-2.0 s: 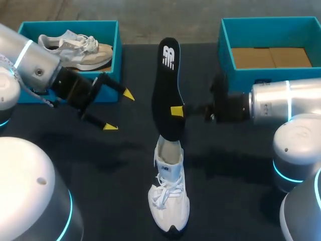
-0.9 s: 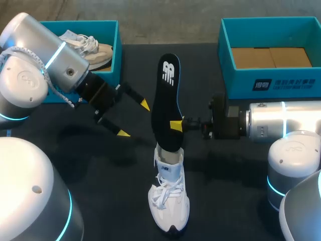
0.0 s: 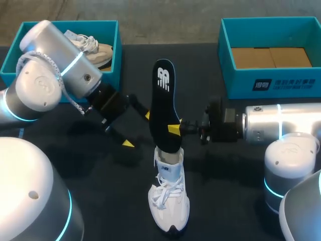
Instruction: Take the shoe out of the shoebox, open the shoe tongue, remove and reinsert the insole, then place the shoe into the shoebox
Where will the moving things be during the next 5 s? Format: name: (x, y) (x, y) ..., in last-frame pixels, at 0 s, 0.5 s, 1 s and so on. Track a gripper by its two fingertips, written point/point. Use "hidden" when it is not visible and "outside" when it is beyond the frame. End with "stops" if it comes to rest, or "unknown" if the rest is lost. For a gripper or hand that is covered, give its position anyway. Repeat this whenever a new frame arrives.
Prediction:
black insole: (165, 108) (165, 106) (166, 106) (166, 108) (166, 111) (167, 113) (168, 114) (169, 115) (169, 119) (169, 122) (169, 123)
robot's left gripper: (150, 124)/(133, 145) (148, 127)/(132, 148) (146, 129)/(131, 150) (146, 131)/(131, 152) (146, 134)/(130, 154) (144, 135)/(130, 155) (145, 135)/(131, 156) stops
robot's right gripper: (169, 128)/(169, 128) (169, 125)/(169, 124) (168, 125)/(169, 124) (167, 125)/(168, 124) (168, 128)/(168, 127) (168, 130)/(169, 130) (170, 129)/(170, 129) (171, 130)/(171, 130) (171, 134)/(171, 134) (171, 136)/(171, 136) (171, 138)/(171, 138)

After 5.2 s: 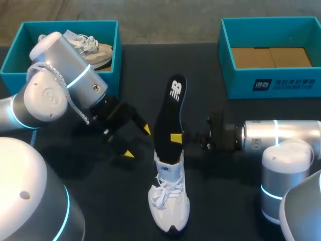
black insole: (170, 124) (170, 124) (170, 124) (168, 129) (168, 131) (167, 133) (167, 134) (168, 133) (168, 133) (170, 134) (169, 137)
robot's right gripper: (171, 138)/(171, 138) (171, 138)/(171, 138) (170, 140)/(171, 140) (169, 143)/(169, 143) (169, 146)/(169, 145) (169, 149)/(169, 149) (168, 150)/(169, 150) (169, 150)/(169, 150) (170, 149)/(170, 148) (172, 149)/(172, 149) (171, 154)/(171, 153)

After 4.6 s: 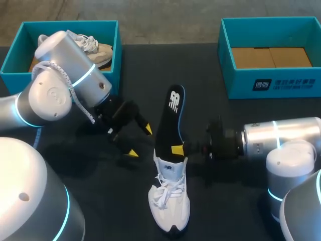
robot's right gripper: (172, 150)/(172, 150) (171, 155)/(171, 154) (170, 157)/(170, 156) (170, 156)/(170, 156) (169, 155)/(170, 154) (169, 153)/(169, 150) (166, 148)/(168, 144) (165, 141)/(166, 137) (165, 135)/(166, 132) (162, 138)/(163, 135) (160, 138)/(161, 135)

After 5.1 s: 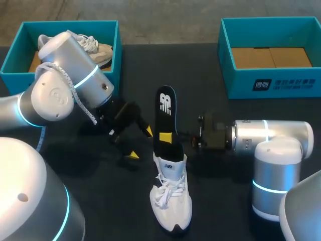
black insole: (167, 136) (168, 139) (169, 142) (169, 146) (168, 149) (168, 152) (168, 154) (168, 155) (168, 160) (168, 164) (168, 165)
robot's right gripper: (159, 137)/(160, 135) (160, 137)/(160, 137) (163, 142)/(163, 141) (162, 149)/(163, 149) (163, 153)/(163, 153) (161, 150)/(162, 147) (159, 142)/(160, 139) (159, 141)/(159, 140) (160, 149)/(160, 149) (160, 153)/(161, 153) (160, 148)/(162, 145)

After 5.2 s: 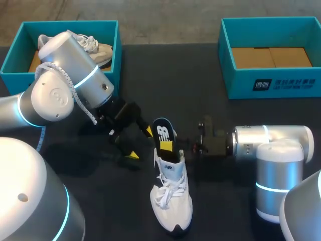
black insole: (168, 165) (168, 167) (168, 172) (169, 173) (169, 172) (170, 174) (169, 178) stops
robot's right gripper: (160, 145)/(161, 143) (162, 146)/(162, 146) (162, 153)/(162, 153) (161, 149)/(163, 147) (162, 143)/(163, 141) (165, 143)/(166, 143) (164, 152)/(164, 152) (163, 149)/(165, 148) (162, 148)/(166, 145) (163, 141)/(166, 139) (163, 141)/(165, 139)

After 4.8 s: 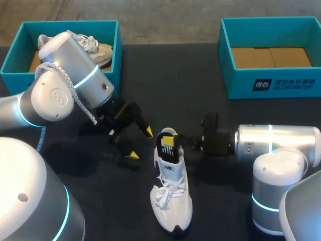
robot's right gripper: (163, 141)/(166, 139) (167, 148)/(167, 148) (166, 148)/(166, 148) (162, 143)/(166, 141) (164, 141)/(166, 140) (166, 139)/(166, 139) (167, 143)/(168, 143) (166, 142)/(166, 142) (163, 139)/(168, 136) stops

